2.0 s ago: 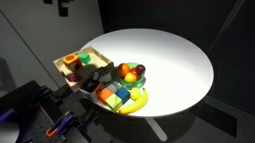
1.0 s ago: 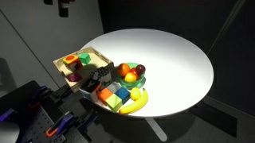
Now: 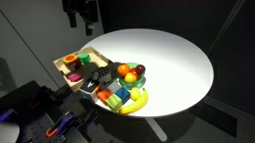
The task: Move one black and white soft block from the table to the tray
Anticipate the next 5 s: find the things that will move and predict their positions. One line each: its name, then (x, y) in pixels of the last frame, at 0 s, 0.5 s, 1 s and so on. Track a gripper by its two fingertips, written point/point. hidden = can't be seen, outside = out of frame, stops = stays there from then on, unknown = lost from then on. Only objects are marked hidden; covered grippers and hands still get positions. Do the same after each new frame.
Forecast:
gripper: (88, 36)/(74, 28) (95, 44)/(81, 37) (95, 44)/(81, 38) (96, 47)/(82, 41) (102, 54)/(88, 48) (104, 60)/(91, 54) (106, 66)/(93, 61) (107, 69)/(95, 64) (107, 71)/(97, 66) (107, 74)/(97, 68) (107, 75)/(97, 70)

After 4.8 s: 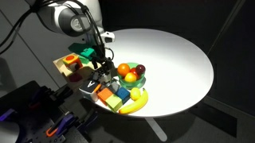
black and white patterned soft block: (101, 75) (101, 75) (102, 76) (102, 76) (102, 76) (100, 72) (97, 69) (93, 65) (88, 67) (85, 68) (85, 69)
gripper: (107, 75)/(97, 69) (107, 76)/(97, 70) (106, 76)/(98, 72) (104, 75)/(102, 74) (104, 74)/(102, 73) (102, 69)/(101, 68) (100, 64)/(99, 63) (95, 60)/(93, 60) (90, 60)/(88, 60) (86, 63)/(84, 63) (86, 64)/(84, 63)

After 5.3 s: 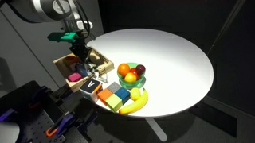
black and white patterned soft block: (85, 69) (85, 68) (85, 66) (88, 61) (91, 59) (91, 59) stops
gripper: (86, 64)/(84, 63) (86, 64)/(84, 63) (86, 60)/(84, 60) (89, 56)/(87, 56) (93, 55)/(91, 54) (92, 54)/(90, 54) (92, 54)/(87, 54) (94, 52)/(83, 52) (93, 51)/(82, 51) (89, 52)/(79, 51) (85, 54)/(75, 51)

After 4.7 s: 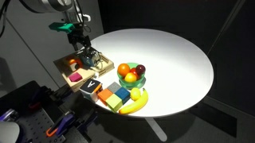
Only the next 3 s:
gripper: (87, 53)/(77, 51) (82, 53)/(73, 51) (76, 49)/(67, 47) (70, 41)/(61, 39) (64, 35)/(56, 33) (62, 34)/(52, 31) (61, 35)/(52, 31)

